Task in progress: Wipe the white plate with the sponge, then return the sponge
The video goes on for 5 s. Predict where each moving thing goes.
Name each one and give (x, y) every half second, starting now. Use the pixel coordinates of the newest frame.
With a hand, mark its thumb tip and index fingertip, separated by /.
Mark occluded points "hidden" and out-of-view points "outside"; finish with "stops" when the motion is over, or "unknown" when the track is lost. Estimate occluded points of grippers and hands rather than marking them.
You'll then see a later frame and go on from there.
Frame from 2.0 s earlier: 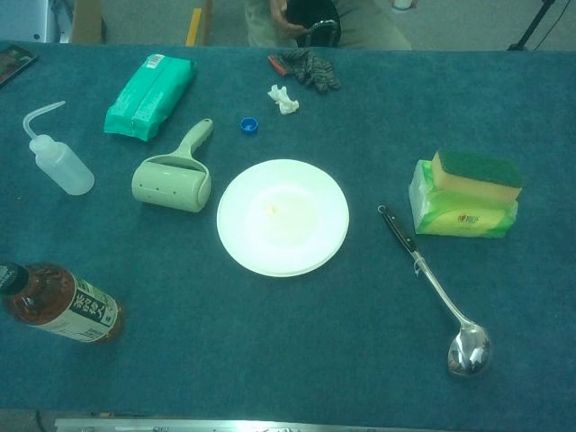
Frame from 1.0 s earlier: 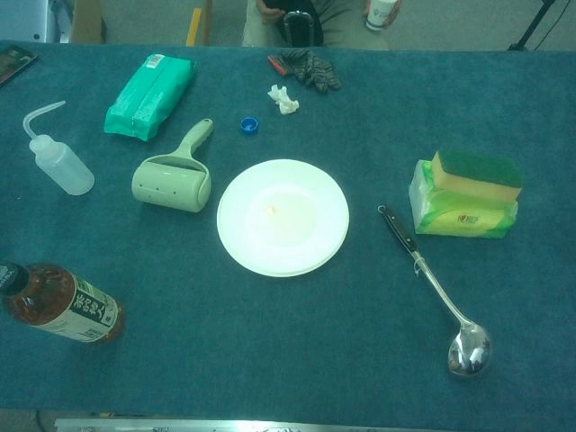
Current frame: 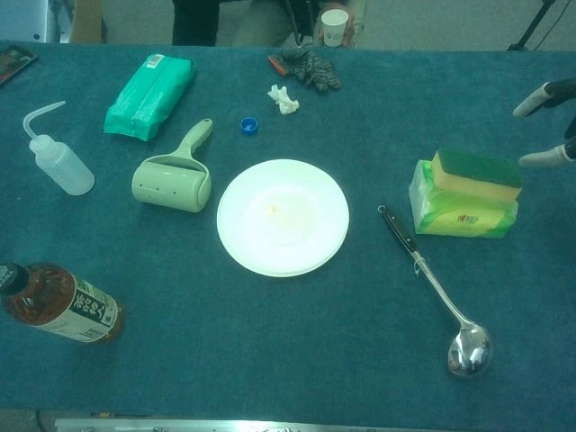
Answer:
yellow and green sponge: (476, 175) (476, 175) (476, 175) (475, 172) (467, 154) (427, 139) (374, 159) (324, 181) (303, 198) (296, 203) (306, 195)
five-fingered robot hand: (520, 161)/(515, 113) (497, 184)/(488, 141) (494, 198)/(478, 156) (500, 193)/(477, 154) (492, 171)/(470, 136) (455, 150)/(427, 116) (404, 164)/(372, 134) (354, 184)/(322, 156) (333, 197)/(302, 171) (327, 201)/(295, 176) (338, 194)/(305, 168)
human hand on the right: (320, 32)/(348, 31) (311, 30)/(338, 31) (293, 3)/(308, 6) outside outside outside outside outside outside outside outside

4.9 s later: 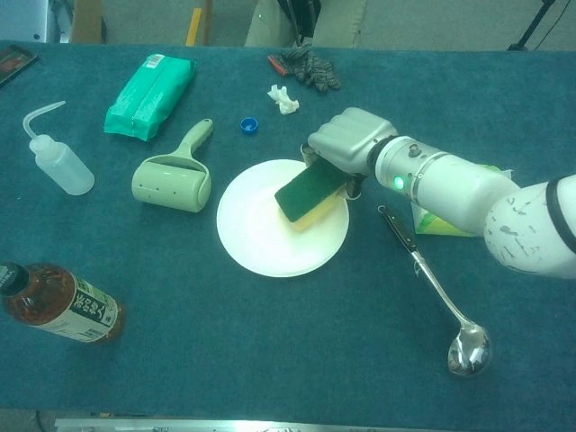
yellow and green sponge: (311, 193) (286, 200) (302, 200) (308, 189) (296, 200) (306, 199) (300, 188) (293, 191) (308, 185) (347, 152) (403, 142)
white paper cup: hidden hidden hidden hidden hidden (323, 34) (317, 39) (310, 34) (322, 23) (360, 15) (379, 12)
five-fingered robot hand: (343, 193)/(310, 166) (318, 198)/(286, 173) (334, 199)/(302, 174) (339, 189)/(306, 163) (327, 196)/(292, 171) (338, 195)/(303, 171) (332, 184)/(297, 159) (326, 186)/(291, 162) (341, 181)/(306, 157) (380, 155)/(345, 124) (433, 154)/(404, 113)
human hand on the left: outside outside outside outside outside outside outside outside (232, 40)/(228, 46) (254, 29)/(251, 36) (261, 19)/(258, 28)
human hand on the right: outside outside outside outside outside (311, 39)/(338, 41) (305, 42)/(333, 43) (297, 39)/(326, 40) (308, 30)/(336, 32) (345, 17)/(373, 21) (365, 14)/(393, 17)

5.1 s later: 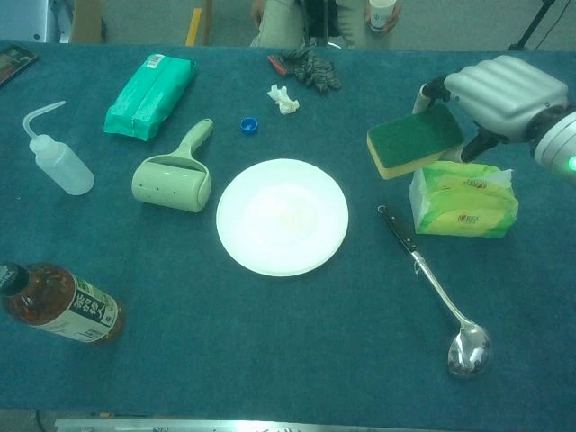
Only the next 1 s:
yellow and green sponge: (415, 141) (464, 161) (455, 158)
white paper cup: (382, 11) (362, 13) (384, 25)
five-fingered robot hand: (444, 156)/(416, 112) (493, 177)/(465, 134) (513, 183)/(483, 100)
human hand on the left: (261, 18)/(258, 27) (254, 4)/(250, 10) (217, 35)/(210, 42)
human hand on the right: (367, 14)/(395, 17) (347, 15)/(376, 18) (368, 34)/(398, 32)

